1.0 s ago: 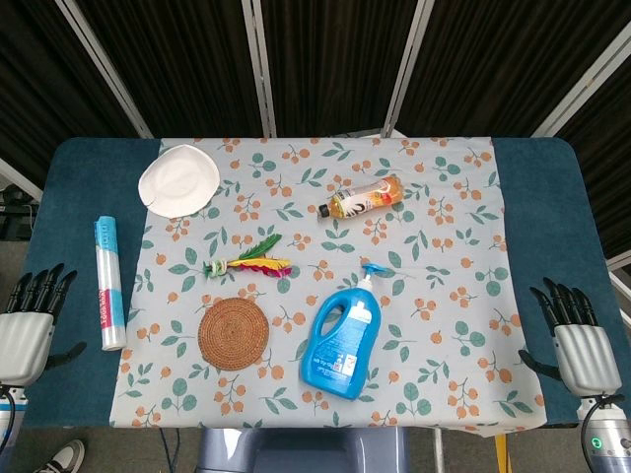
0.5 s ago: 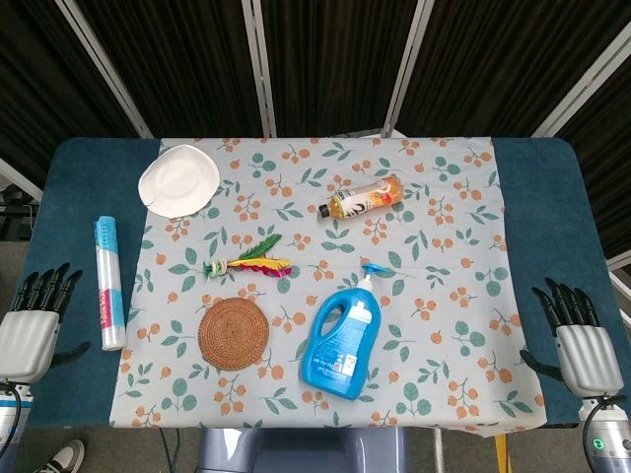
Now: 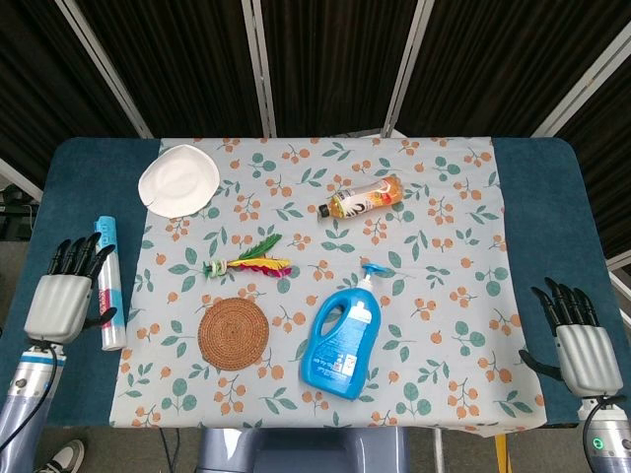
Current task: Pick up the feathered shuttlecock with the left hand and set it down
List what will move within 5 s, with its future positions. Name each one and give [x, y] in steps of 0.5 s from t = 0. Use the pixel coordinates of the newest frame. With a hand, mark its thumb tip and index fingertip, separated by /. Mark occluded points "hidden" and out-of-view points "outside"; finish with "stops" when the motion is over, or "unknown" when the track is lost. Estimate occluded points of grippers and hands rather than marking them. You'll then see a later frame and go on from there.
colorful feathered shuttlecock: [251, 261] [251, 261] [251, 261] [251, 261] [252, 261] [253, 262] [258, 260] [268, 257] [244, 254] [235, 254] [234, 259]
left robot hand: [115, 309]/[113, 246] [187, 273]/[189, 249] [235, 266]/[238, 252] [261, 270]/[264, 254] [275, 271]/[279, 256] [280, 269]/[283, 256] [284, 261]/[290, 246] [282, 251]/[282, 242] [248, 248]/[249, 241] [229, 249]/[230, 240] [221, 254]/[221, 245]

